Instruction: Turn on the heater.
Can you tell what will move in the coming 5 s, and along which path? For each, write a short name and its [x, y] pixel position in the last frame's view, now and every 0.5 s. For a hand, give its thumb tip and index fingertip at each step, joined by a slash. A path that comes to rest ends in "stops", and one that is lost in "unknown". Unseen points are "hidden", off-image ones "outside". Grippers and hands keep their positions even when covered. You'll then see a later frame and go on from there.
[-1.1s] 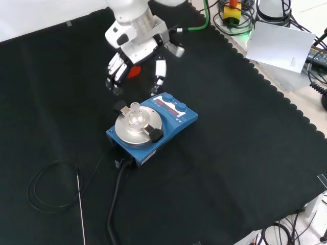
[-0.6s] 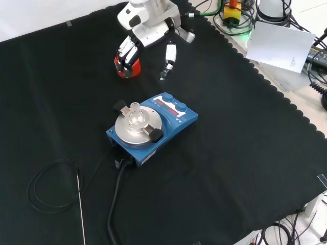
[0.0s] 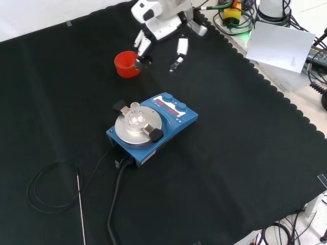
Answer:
white five-fingered robot hand: [171, 71]/[138, 68] [192, 69]/[162, 70] [196, 70]/[169, 75] [200, 75]/[173, 83] [205, 82]/[178, 94] [209, 87]/[183, 100] [208, 88]/[183, 101] [208, 89]/[182, 102] [207, 90]/[181, 104] [206, 92]/[180, 105] [205, 92]/[179, 106]

